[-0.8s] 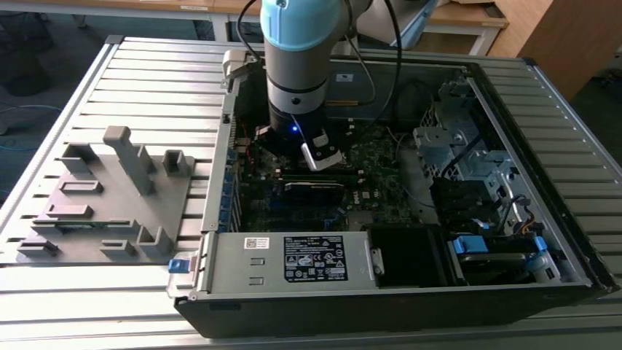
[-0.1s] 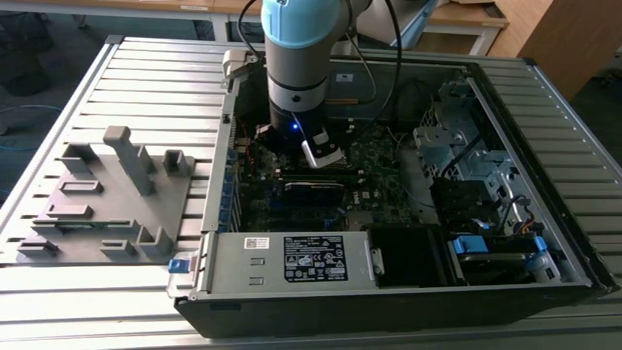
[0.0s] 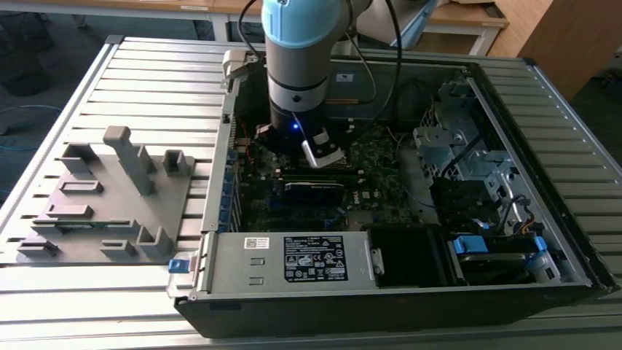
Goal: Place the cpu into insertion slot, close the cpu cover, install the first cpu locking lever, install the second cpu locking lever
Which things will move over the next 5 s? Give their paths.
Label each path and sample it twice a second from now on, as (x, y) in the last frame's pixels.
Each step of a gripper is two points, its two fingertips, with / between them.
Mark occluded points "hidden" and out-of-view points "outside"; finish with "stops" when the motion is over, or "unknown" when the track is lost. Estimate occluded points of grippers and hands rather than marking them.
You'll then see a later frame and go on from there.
gripper: (299, 165)/(299, 165) (300, 164)/(300, 164) (301, 165)/(301, 165) (301, 165)/(301, 165) (302, 167)/(301, 167) (302, 167)/(302, 167) (302, 164)/(302, 164) (302, 161)/(302, 161) (303, 161)/(302, 161) (307, 159)/(307, 159) (312, 157)/(312, 157)

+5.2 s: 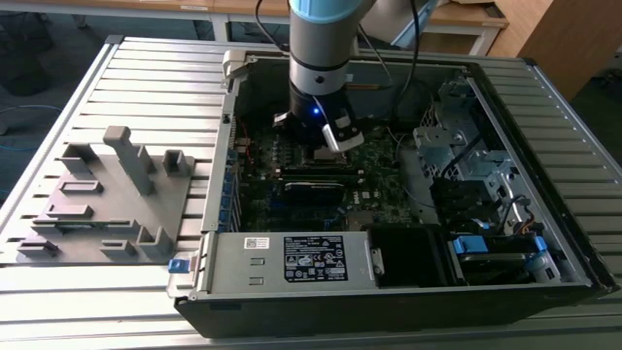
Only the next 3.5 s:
gripper: (314, 156)/(314, 156) (317, 154)/(317, 154) (317, 151)/(317, 151) (320, 148)/(320, 148) (324, 148)/(324, 148) (327, 149)/(327, 149) stops

